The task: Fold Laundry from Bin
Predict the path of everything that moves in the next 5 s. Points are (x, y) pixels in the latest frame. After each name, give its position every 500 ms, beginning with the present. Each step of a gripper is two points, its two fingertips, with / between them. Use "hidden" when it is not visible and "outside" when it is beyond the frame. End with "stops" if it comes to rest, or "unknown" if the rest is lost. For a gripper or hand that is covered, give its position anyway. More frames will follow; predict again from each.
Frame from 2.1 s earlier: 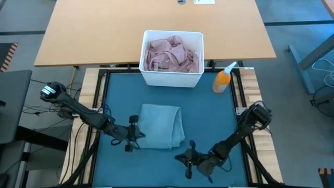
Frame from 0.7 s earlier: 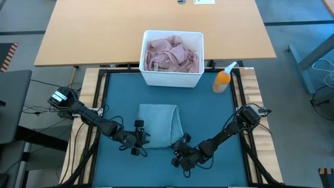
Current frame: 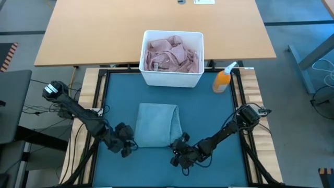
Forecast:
robot's left gripper: (135, 140)/(136, 145) (134, 142)/(136, 146) (136, 141)/(138, 145) (139, 144)/(139, 145) (136, 141)/(136, 141) (136, 139)/(136, 139) (136, 139)/(136, 139) (137, 140)/(137, 140) (136, 141)/(136, 143) (144, 122)/(145, 126) (151, 109)/(152, 111)
robot's right gripper: (168, 145)/(168, 144) (168, 145)/(168, 145) (168, 145)/(168, 145) (168, 145)/(168, 145) (170, 147)/(171, 146) (173, 147)/(173, 146) (175, 148)/(176, 147) (177, 159)/(177, 153) (157, 145)/(157, 145) (158, 145)/(158, 145) (161, 126)/(161, 125)

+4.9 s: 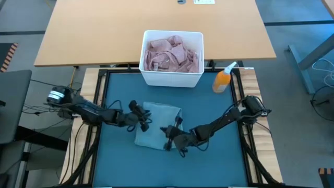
light blue folded towel: (159, 125) (159, 125) (160, 125) (160, 124) (160, 124) (160, 124) (160, 124) (160, 124) (160, 123) (142, 114) (128, 107)
robot's left gripper: (151, 111)/(152, 113) (149, 108)/(149, 109) (150, 109)/(150, 109) (148, 133)/(148, 133) (149, 124)/(149, 124) (149, 108)/(149, 108) (148, 105)/(148, 105) (146, 140)/(146, 140) (145, 154)/(145, 154) (145, 155)/(145, 155) (137, 159)/(137, 159)
robot's right gripper: (160, 128)/(160, 127) (163, 127)/(163, 127) (163, 116)/(163, 116) (170, 111)/(170, 111) (169, 112)/(169, 112) (163, 129)/(163, 128) (164, 128)/(164, 128) (165, 128)/(165, 128) (160, 127)/(160, 127) (144, 119)/(144, 119) (130, 109)/(130, 109)

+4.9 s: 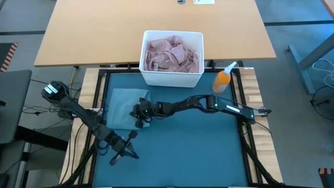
light blue folded towel: (128, 109) (127, 100) stops
pink towel: (171, 56) (171, 56) (171, 56) (171, 56) (171, 56) (171, 56) (172, 54) (181, 62) (208, 105) (204, 113) (199, 122)
robot's left gripper: (138, 159)/(138, 159) (137, 157)/(137, 157) (135, 160)/(135, 160) (145, 143)/(145, 143) (149, 137)/(149, 137) (149, 136)/(149, 136) (149, 136)/(149, 136) (150, 136)/(150, 136) (151, 134)/(151, 134) (151, 133)/(151, 133) (156, 122)/(156, 123)
robot's right gripper: (132, 112)/(132, 111) (129, 102)/(129, 101) (129, 98)/(129, 98) (167, 57)/(168, 55) (176, 57)/(178, 48) (177, 50)/(178, 46) (178, 24)/(178, 24) (203, 34)/(203, 34) (223, 101)/(222, 101) (210, 137)/(210, 137) (227, 159)/(227, 158)

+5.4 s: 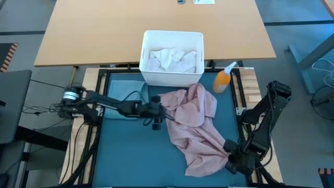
pink towel: (195, 128) (197, 131) (197, 133) (195, 134) (193, 135) stops
robot's left gripper: (167, 110)/(167, 116) (166, 98)/(167, 105) (164, 104)/(164, 104) (161, 103)/(161, 103) (150, 99)/(150, 99) (146, 103)/(146, 103) (145, 112)/(145, 112) (141, 120)/(140, 122) (138, 115)/(138, 124) (143, 119)/(143, 120) (145, 107)/(145, 107)
robot's right gripper: (229, 162)/(230, 160) (229, 167)/(231, 164) (231, 176)/(232, 173) (235, 166)/(236, 161) (216, 131)/(221, 125) (201, 107)/(205, 101) (192, 101)/(197, 98) (191, 103)/(192, 102) (191, 104)/(191, 104) (191, 109)/(191, 109) (199, 109)/(200, 108)

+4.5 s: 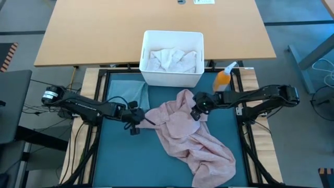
pink towel: (190, 136) (192, 137) (187, 137) (186, 138) (179, 131) (159, 110) (149, 114) (157, 122) (161, 125) stops
robot's left gripper: (143, 119)/(143, 120) (145, 107)/(145, 107) (141, 109)/(141, 109) (141, 109)/(141, 109) (137, 100)/(137, 100) (110, 65)/(110, 65) (106, 74)/(106, 74) (118, 108)/(118, 108) (124, 115)/(124, 115) stops
robot's right gripper: (191, 109)/(191, 109) (199, 109)/(200, 108) (188, 109)/(192, 105) (184, 116)/(188, 113) (196, 109)/(196, 109) (215, 70)/(215, 70) (214, 96)/(214, 96) (211, 135)/(211, 135) (208, 144)/(208, 139) (204, 149)/(204, 140) (204, 142)/(205, 138)

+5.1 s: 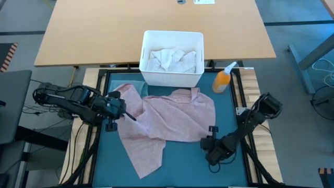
pink towel: (161, 125) (162, 133) (163, 141) (166, 137) (170, 129) (172, 121) (172, 125) (173, 131) stops
robot's left gripper: (126, 115)/(126, 115) (128, 119)/(128, 119) (97, 134)/(97, 134) (69, 155)/(69, 155) (117, 77)/(117, 77) (126, 66)/(126, 66) (133, 80)/(133, 80) (131, 125)/(131, 125) (130, 126)/(129, 129) (131, 113)/(131, 119) (122, 137)/(122, 141)
robot's right gripper: (204, 137)/(205, 137) (212, 121)/(212, 121) (227, 133)/(227, 133) (260, 133)/(260, 133) (233, 80)/(233, 79) (218, 72)/(218, 72) (212, 90)/(212, 90) (218, 123)/(218, 123) (219, 130)/(220, 125) (199, 128)/(200, 122) (190, 139)/(190, 134)

